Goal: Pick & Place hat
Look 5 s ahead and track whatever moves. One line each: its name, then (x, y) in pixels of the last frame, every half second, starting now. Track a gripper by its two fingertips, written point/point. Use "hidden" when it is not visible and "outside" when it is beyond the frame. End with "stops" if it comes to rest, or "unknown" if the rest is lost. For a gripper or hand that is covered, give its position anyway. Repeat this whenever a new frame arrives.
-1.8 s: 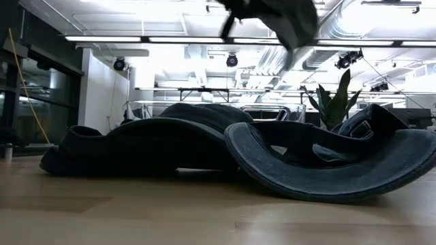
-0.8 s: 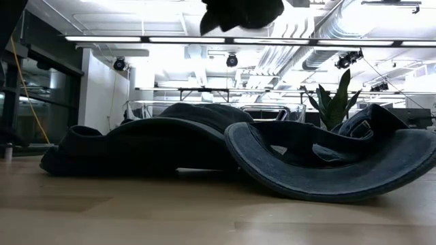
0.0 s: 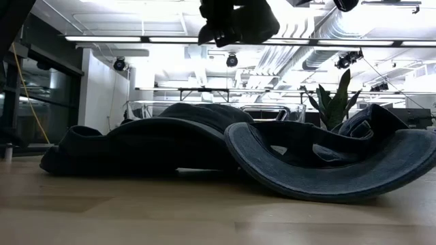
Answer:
dark grey cap: (245, 22) (247, 23) (246, 23) (246, 24) (247, 24) (248, 24) (249, 25) (250, 37) (253, 56) (258, 62) (256, 56)
robot's left gripper: (220, 32)/(220, 32) (221, 32)/(221, 33) (222, 32)/(222, 33) (222, 32)/(222, 32) (223, 33)/(223, 33) (224, 33)/(224, 33) (225, 33)/(225, 35) (230, 36)/(231, 40) (230, 24)/(236, 42) (208, 20)/(218, 32) (195, 24)/(203, 21)
robot's right gripper: outside/(294, 6) (275, 11)/(285, 23) (269, 15)/(278, 27) (269, 28)/(279, 38) (270, 26)/(279, 37) (258, 34)/(266, 45) (262, 40)/(263, 41) (263, 41)/(263, 41) (267, 46)/(267, 46) (268, 40)/(268, 40) (269, 16)/(269, 16)

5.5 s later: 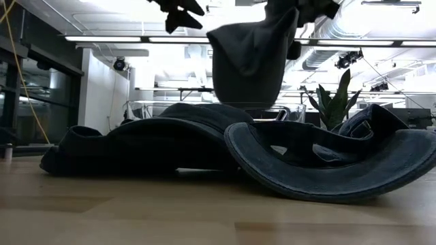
dark grey cap: (251, 60) (249, 83) (252, 103) (252, 102) (253, 97) (253, 91) (255, 78) (258, 76) (256, 80) (255, 91) (256, 104)
robot's left gripper: (200, 27)/(202, 15) (179, 25)/(179, 10) (170, 24)/(169, 8) (169, 25)/(168, 10) (169, 28)/(169, 14) (168, 30)/(168, 15) (168, 31)/(167, 16) (166, 33)/(166, 18) stops
robot's right gripper: (261, 27)/(261, 27) (252, 54)/(252, 54) (250, 91)/(250, 91) (262, 105)/(262, 105) (265, 107)/(265, 107) (254, 79)/(254, 79) (247, 54)/(247, 54) (251, 52)/(251, 52) (253, 50)/(253, 50) (253, 47)/(253, 47) (252, 96)/(252, 96)

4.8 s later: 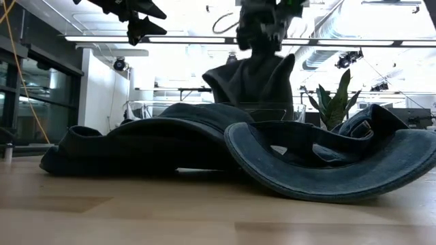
dark grey cap: (254, 98) (259, 113) (263, 123) (264, 125) (265, 131) stops
robot's left gripper: (166, 33)/(166, 18) (165, 34)/(165, 20) (165, 34)/(165, 20) (165, 36)/(165, 23) (165, 36)/(165, 23) (165, 36)/(165, 23) (165, 37)/(165, 23) (162, 40)/(162, 27) (161, 41)/(161, 27) (161, 41)/(161, 28) (160, 45)/(159, 32)
robot's right gripper: (250, 75)/(250, 75) (253, 107)/(253, 107) (253, 125)/(253, 125) (253, 128)/(253, 128) (254, 142)/(254, 142) (259, 141)/(260, 141) (253, 122)/(256, 123) (242, 80)/(247, 83) (245, 54)/(250, 58) (276, 51)/(281, 55) (321, 50)/(332, 59)

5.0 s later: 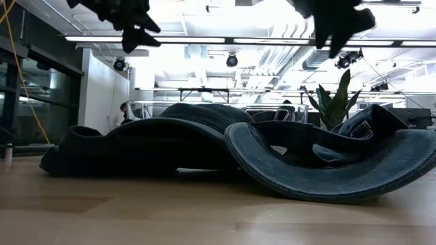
blue denim cap: (332, 155) (332, 155) (332, 155) (332, 155) (331, 156) (329, 158) (330, 159) (334, 159) (345, 139) (354, 108) (326, 87)
robot's left gripper: (160, 45)/(159, 32) (152, 54)/(150, 39) (140, 48)/(137, 31) (139, 47)/(136, 31) (139, 47)/(136, 31) (139, 48)/(136, 32) (139, 50)/(137, 34) stops
robot's right gripper: (321, 50)/(332, 59) (350, 78)/(368, 89) (347, 92)/(369, 106) (340, 117)/(363, 126) (330, 140)/(354, 147) (322, 160)/(347, 169) (328, 166)/(343, 171) (339, 165)/(340, 165) (345, 121)/(346, 121) (350, 63)/(351, 64) (329, 23)/(329, 24)

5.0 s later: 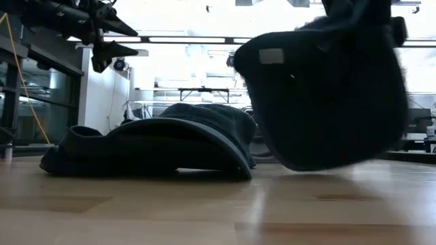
blue denim cap: (326, 87) (282, 48) (251, 35) (219, 22) (209, 18) (200, 14) (196, 12) (191, 22) (189, 30) (187, 38) (184, 47)
robot's left gripper: (138, 52)/(137, 35) (146, 44)/(144, 26) (159, 26)/(153, 9) (168, 28)/(163, 16) (169, 25)/(164, 14) (169, 26)/(164, 15) (171, 32)/(167, 21) (172, 34)/(170, 31) (170, 39)/(170, 38) (169, 47)/(169, 47) (164, 56)/(164, 56)
robot's right gripper: (329, 23)/(329, 24) outside outside outside outside outside outside outside outside outside outside

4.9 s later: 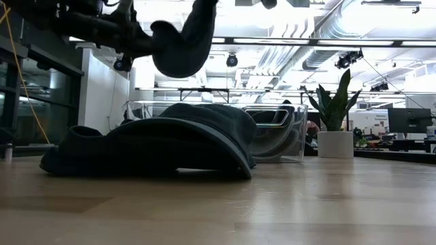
blue denim cap: (185, 40) (178, 72) (173, 85) (179, 97) (183, 105) (180, 114) (180, 125) (181, 129) stops
robot's left gripper: (166, 50)/(166, 50) (154, 77)/(154, 77) (146, 87)/(146, 86) (151, 99)/(151, 99) (153, 101)/(154, 101) (153, 102)/(156, 98) (150, 106)/(159, 95) (148, 107)/(157, 98) (141, 91)/(148, 83) (136, 77)/(136, 76) (123, 63)/(123, 63)
robot's right gripper: outside (245, 2)/(245, 3) (268, 23)/(268, 23) (273, 24)/(273, 24) (282, 30)/(282, 30) (282, 30)/(282, 30) (283, 30)/(283, 30) (284, 31)/(284, 31) (290, 34)/(290, 34) (297, 38)/(297, 38) (303, 41)/(303, 41)

